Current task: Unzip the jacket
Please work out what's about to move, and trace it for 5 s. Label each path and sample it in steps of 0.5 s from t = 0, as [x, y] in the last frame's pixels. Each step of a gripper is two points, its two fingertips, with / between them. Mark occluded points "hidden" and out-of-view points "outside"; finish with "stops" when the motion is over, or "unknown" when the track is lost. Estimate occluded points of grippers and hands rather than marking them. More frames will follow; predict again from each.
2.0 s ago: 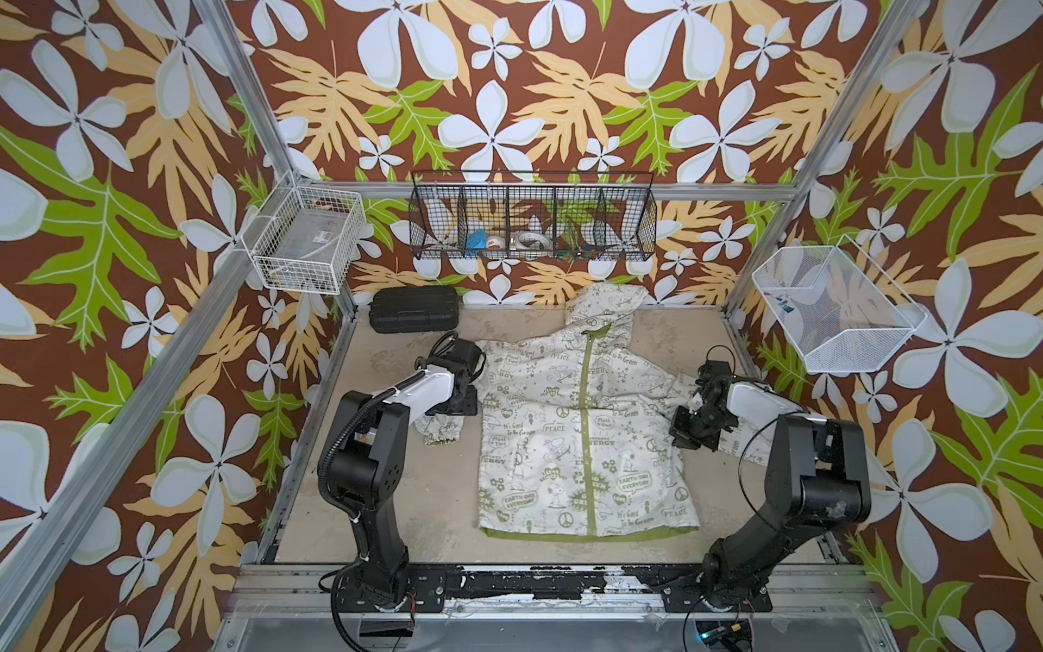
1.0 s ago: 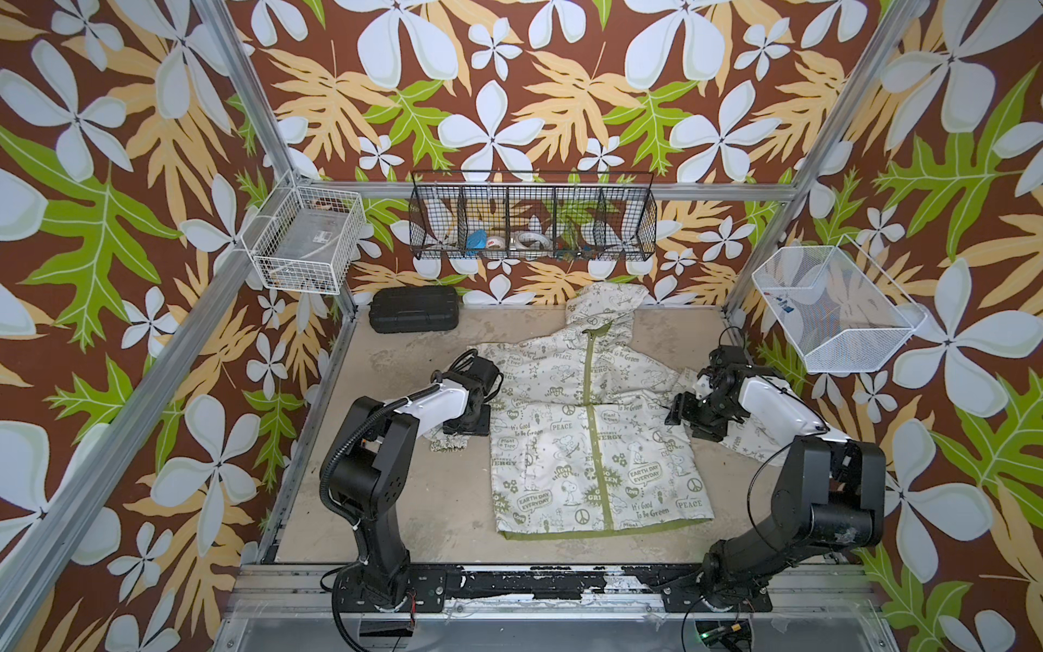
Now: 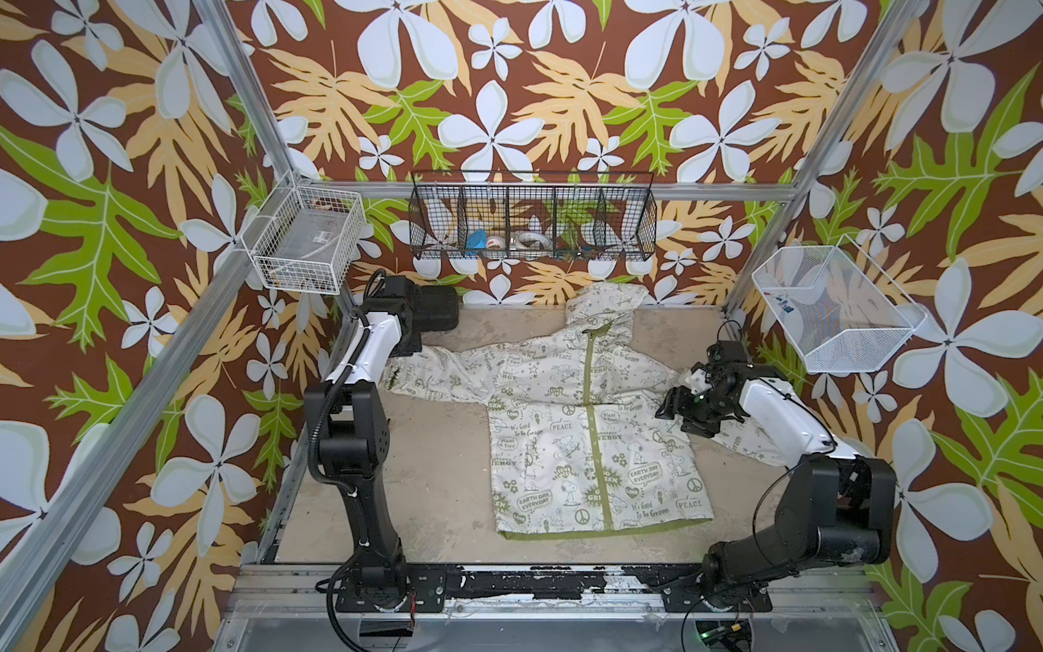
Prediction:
white and green printed hooded jacket: [588, 421] [587, 421] [587, 424] [584, 440] stops
left gripper: [419, 352]/[406, 355] [419, 355]/[404, 359] [500, 381]/[497, 367] [552, 356]/[551, 342] [563, 351]/[563, 339] [545, 354]/[547, 342] [549, 350]/[551, 336] [552, 346]/[557, 331] [565, 355]/[571, 340] [561, 362]/[566, 347] [583, 344]/[590, 328]
right gripper: [655, 417]/[660, 409] [642, 394]/[649, 385] [629, 424]/[634, 414] [638, 406]/[644, 398] [629, 350]/[637, 343] [620, 322]/[628, 315] [618, 329]/[626, 323] [616, 334]/[624, 328] [612, 332]/[616, 324] [582, 324]/[567, 306] [629, 308]/[616, 290]

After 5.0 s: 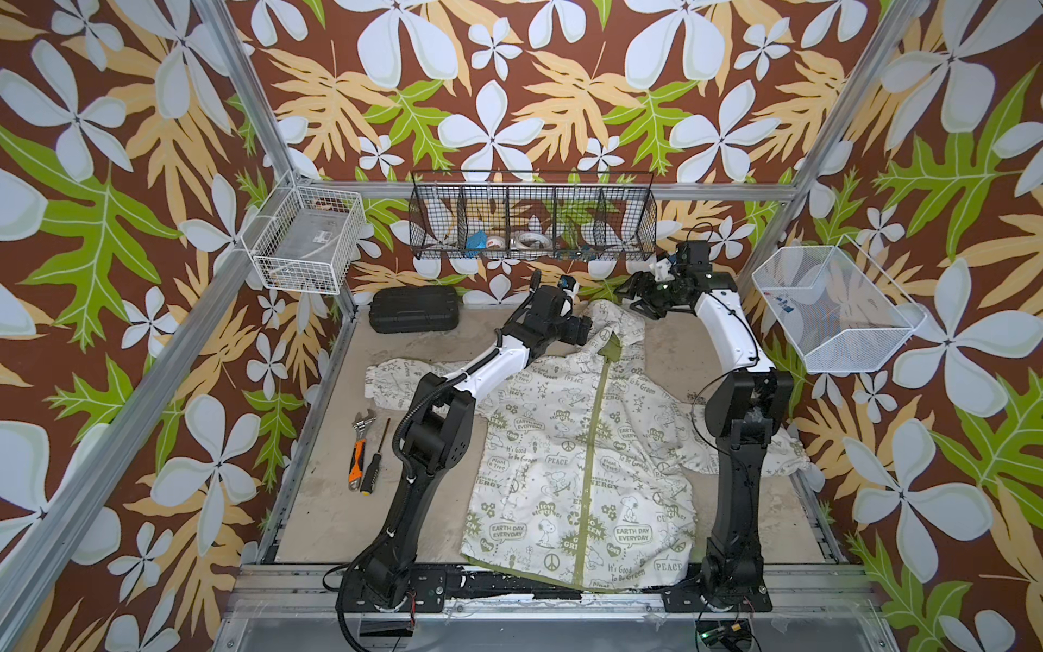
left gripper: [583, 344]/[590, 328] [611, 357]/[616, 342] [579, 346]/[583, 333] [536, 334]/[536, 323] [584, 345]/[588, 332] [578, 353]/[581, 340] [543, 345]/[545, 333] [561, 352]/[568, 337] [599, 348]/[607, 335] [586, 343]/[589, 330] [567, 343]/[572, 327]
right gripper: [629, 308]/[616, 290] [660, 334]/[644, 321] [644, 342]/[638, 332] [624, 347]/[629, 341] [621, 349]/[623, 339] [622, 350]/[624, 341] [627, 353]/[630, 343] [631, 382]/[634, 373] [653, 357]/[660, 349] [643, 347]/[649, 339] [628, 324]/[631, 316]

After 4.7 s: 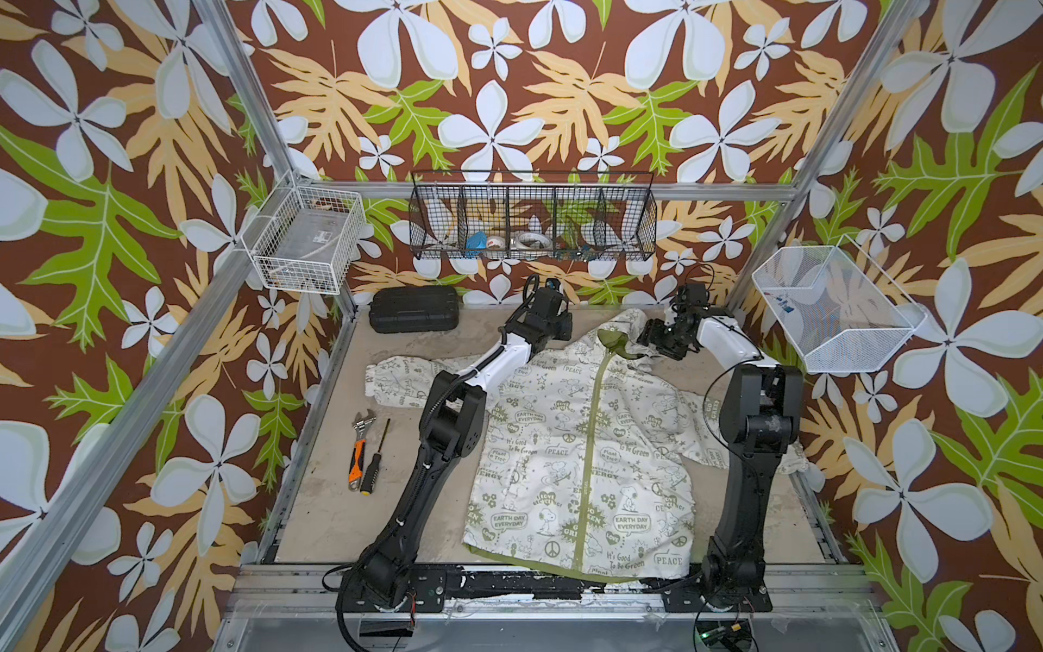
white and green printed hooded jacket: [582, 442] [582, 442] [582, 442] [582, 442] [582, 442] [583, 442] [580, 447] [574, 460] [569, 466] stops
left gripper: [569, 339]/[570, 324] [566, 346]/[573, 329] [577, 342]/[584, 325] [601, 337]/[610, 319] [578, 332]/[580, 318] [549, 336]/[551, 324] [535, 358]/[540, 344] [510, 387]/[513, 373] [500, 387]/[500, 370] [523, 354]/[522, 338] [532, 354]/[533, 341]
right gripper: [637, 341]/[644, 333] [620, 310]/[619, 302] [636, 304]/[639, 296] [638, 315]/[645, 308] [646, 343]/[651, 335] [651, 355]/[657, 346] [643, 363]/[649, 354] [635, 397]/[639, 387] [622, 392]/[626, 382] [591, 348]/[597, 340] [558, 336]/[565, 329]

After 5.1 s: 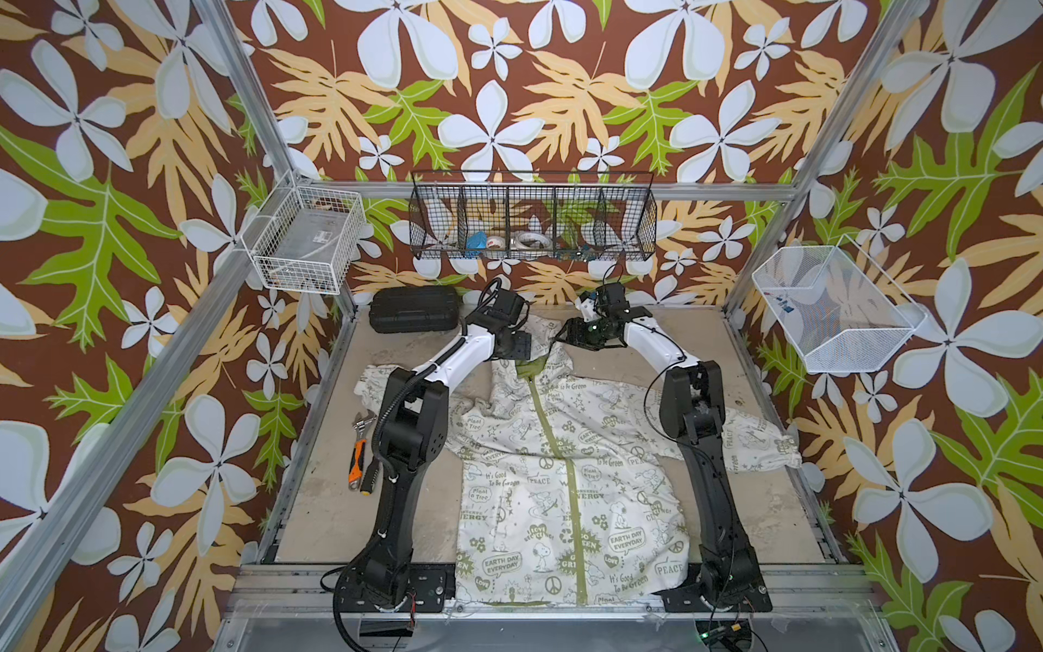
left gripper: [528, 359]/[530, 346] [511, 351]/[510, 341] [499, 351]/[496, 343] [508, 333]/[510, 314] [535, 343]/[551, 329] [539, 351]/[555, 340] [536, 356]/[549, 348] [533, 361]/[542, 355] [526, 367]/[540, 358] [518, 373]/[539, 358] [515, 386]/[542, 361]
right gripper: [556, 339]/[562, 331] [571, 338]/[578, 331] [585, 345]/[591, 337] [598, 342]/[605, 335] [601, 334]/[608, 328] [598, 338]/[605, 331] [595, 345]/[601, 338] [591, 352]/[597, 344] [590, 354]/[596, 346] [590, 354]/[596, 346] [579, 358]/[585, 350]

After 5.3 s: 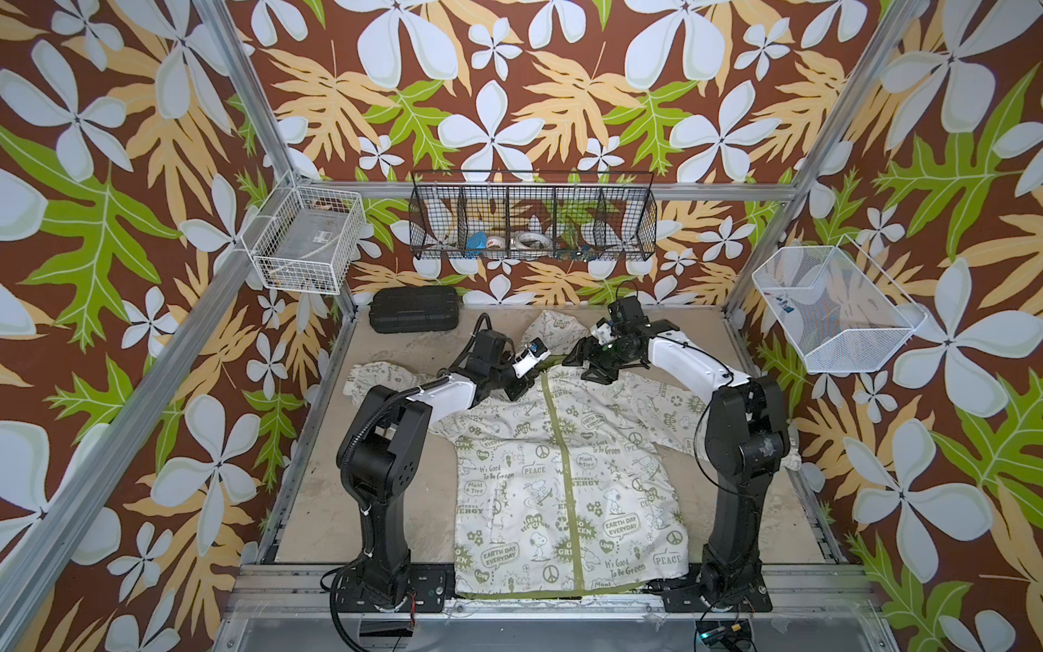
left gripper: [517, 399]/[549, 363] [518, 411]/[546, 373] [522, 394]/[542, 364] [526, 378]/[538, 355] [536, 378]/[557, 347] [549, 383]/[564, 365] [541, 391]/[556, 375] [543, 386]/[556, 371] [545, 387]/[556, 375] [542, 398]/[552, 386] [539, 407]/[549, 394]
right gripper: [562, 365]/[569, 357] [557, 375]/[551, 362] [561, 384]/[561, 374] [566, 393]/[572, 386] [564, 388]/[570, 381] [564, 385]/[570, 378] [564, 382]/[570, 377] [564, 381]/[570, 377] [566, 379]/[573, 374] stops

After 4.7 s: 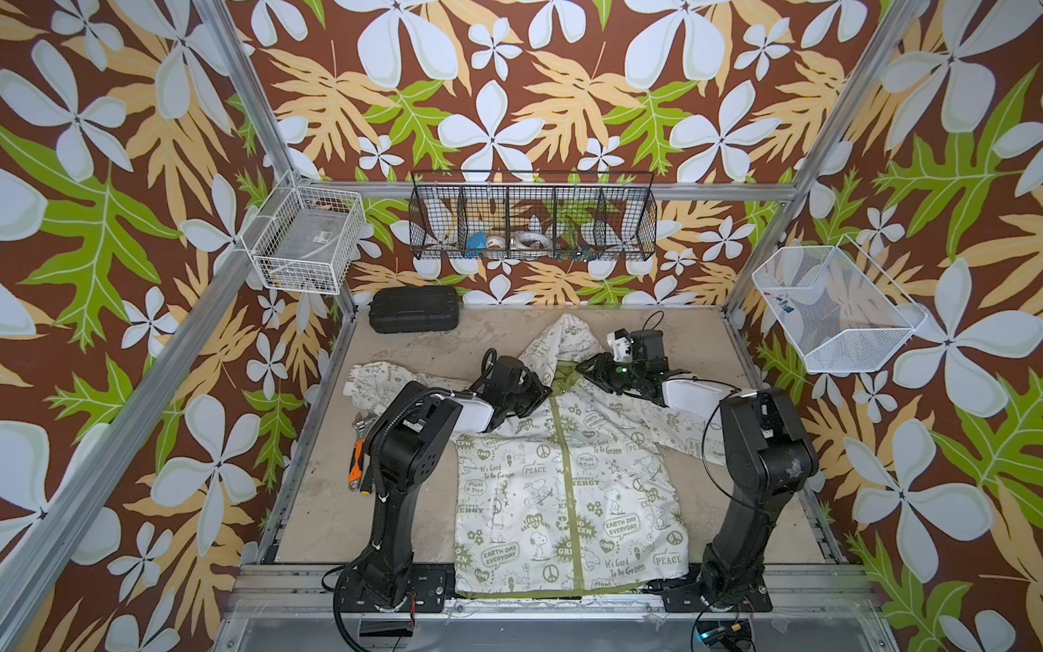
right gripper: [575, 370]/[582, 363] [567, 378]/[572, 370] [559, 391]/[564, 382] [553, 399]/[558, 390] [554, 399]/[558, 390] [556, 399]/[560, 389] [560, 395]/[563, 386] [565, 388]/[569, 380] [570, 381]/[575, 374] [574, 380]/[579, 373] [574, 387]/[580, 381]

